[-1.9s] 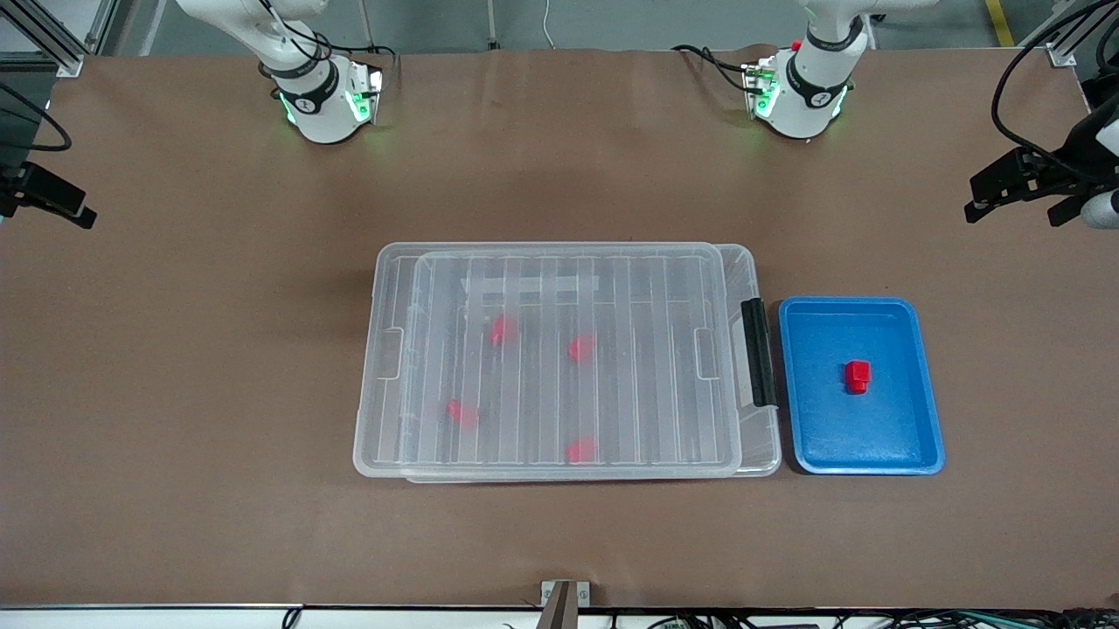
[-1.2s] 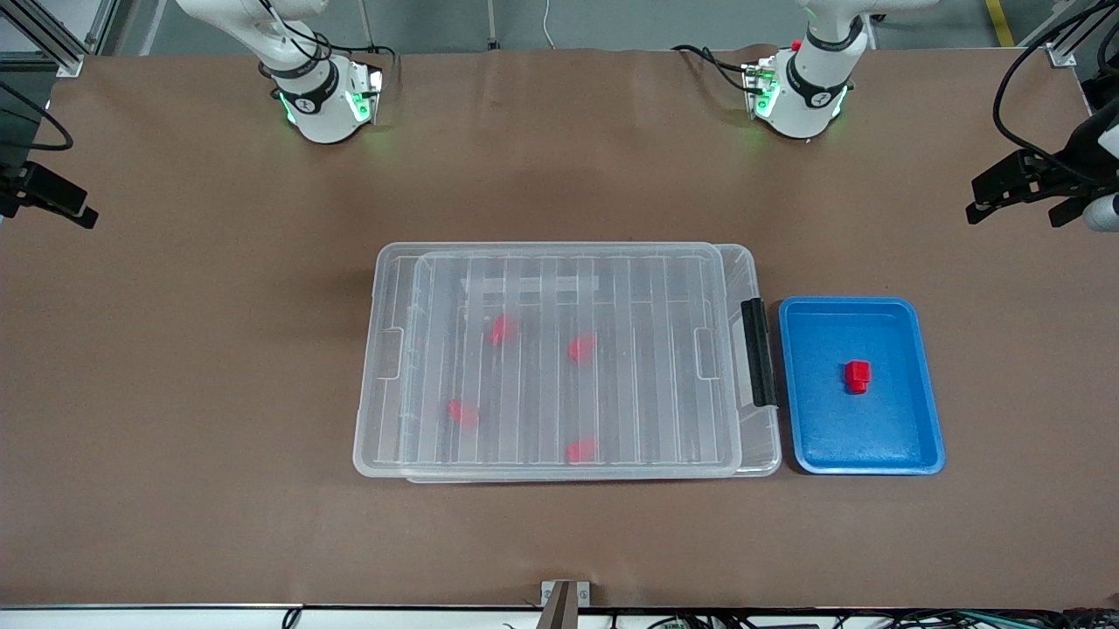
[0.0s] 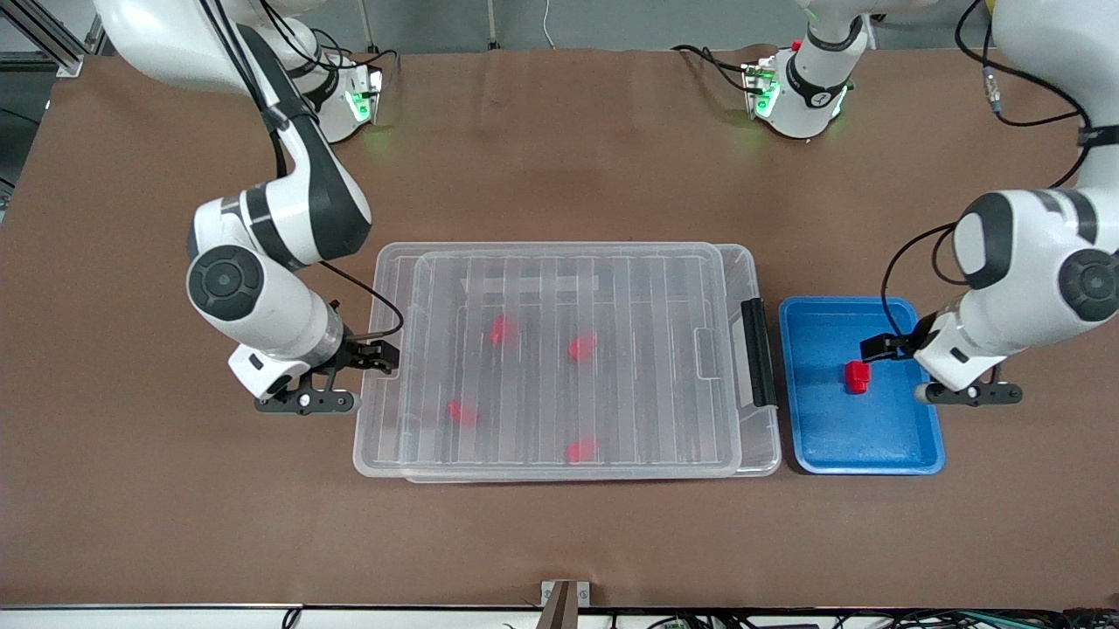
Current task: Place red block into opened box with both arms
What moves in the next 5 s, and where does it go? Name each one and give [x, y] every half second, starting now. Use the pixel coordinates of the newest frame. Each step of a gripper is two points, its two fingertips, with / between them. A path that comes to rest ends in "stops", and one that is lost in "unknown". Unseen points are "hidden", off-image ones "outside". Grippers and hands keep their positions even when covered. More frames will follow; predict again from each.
clear plastic lid: [549, 358] [549, 358] [543, 358] [523, 358] [485, 358] [458, 359] [448, 360] stops
red block: [857, 376] [857, 376] [857, 376] [857, 376] [878, 385] [842, 376] [795, 363] hidden hidden hidden hidden
robot's left gripper: [866, 358]/[919, 359] [840, 371]/[886, 370] [839, 375]/[882, 373] [842, 374]/[869, 373] [863, 386]/[881, 386] [852, 371]/[874, 374] [740, 348]/[761, 352] [671, 362]/[690, 364] [649, 373]/[666, 375] [656, 374]/[674, 376] [662, 375]/[680, 377]
robot's right gripper: [332, 368]/[388, 367] [331, 384]/[387, 382] [315, 389]/[372, 386] [302, 393]/[358, 388] [254, 396]/[311, 388] [219, 400]/[277, 388] [207, 401]/[267, 389] [177, 384]/[240, 381] [33, 252]/[102, 266] [43, 230]/[109, 244] [43, 231]/[109, 243]

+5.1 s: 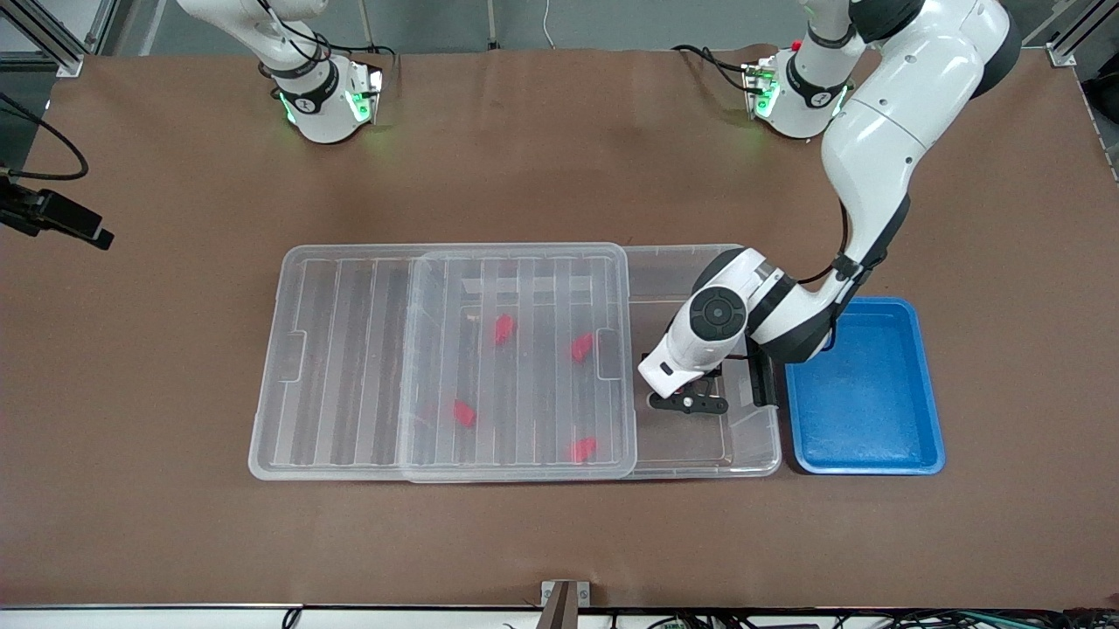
clear plastic lid: [448, 360] [448, 360] [448, 360] [448, 360] [448, 360] [448, 360] [485, 358] [526, 358] [548, 358] stops
robot's left gripper: [663, 375]/[680, 377] [663, 378]/[705, 380] [668, 370]/[721, 369] [730, 344]/[792, 339] [857, 319]/[923, 314] [981, 252]/[1057, 248] [975, 230]/[1049, 225] stops
robot's right gripper: [43, 231]/[109, 243] [43, 231]/[109, 243] [44, 232]/[111, 244] [135, 316]/[176, 317] [214, 372]/[215, 372] [256, 370]/[257, 370] [297, 366]/[298, 366] [351, 358]/[352, 358] [367, 358]/[367, 358] stops

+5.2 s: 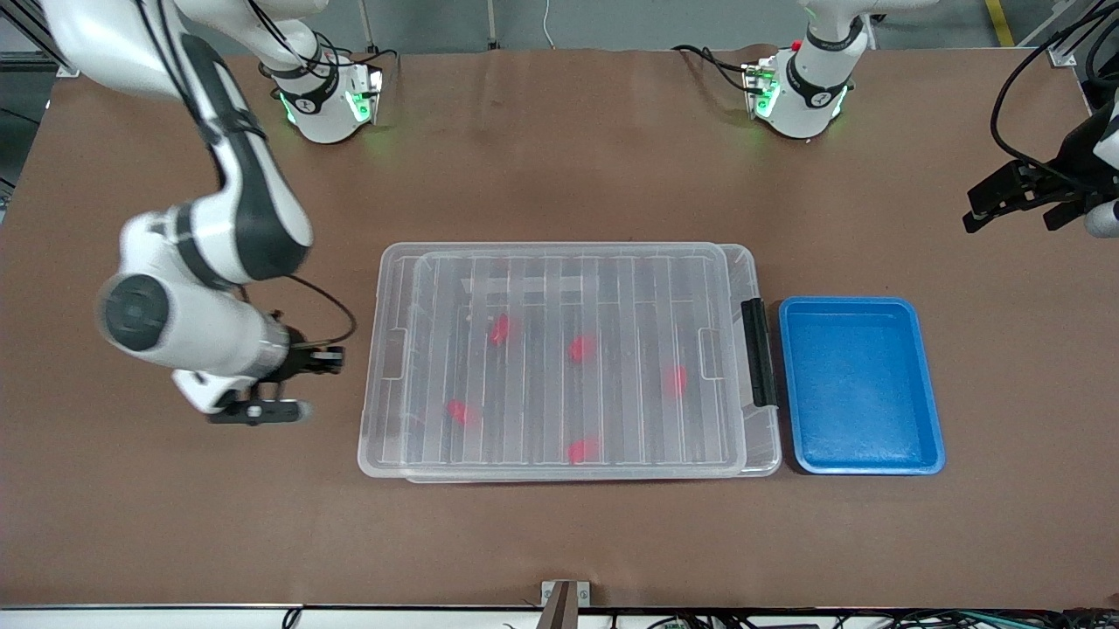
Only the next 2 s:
robot's right gripper: [317, 368]/[331, 367] [74, 262]/[136, 274] [38, 203]/[104, 213] [30, 209]/[101, 217] [30, 209]/[101, 217]

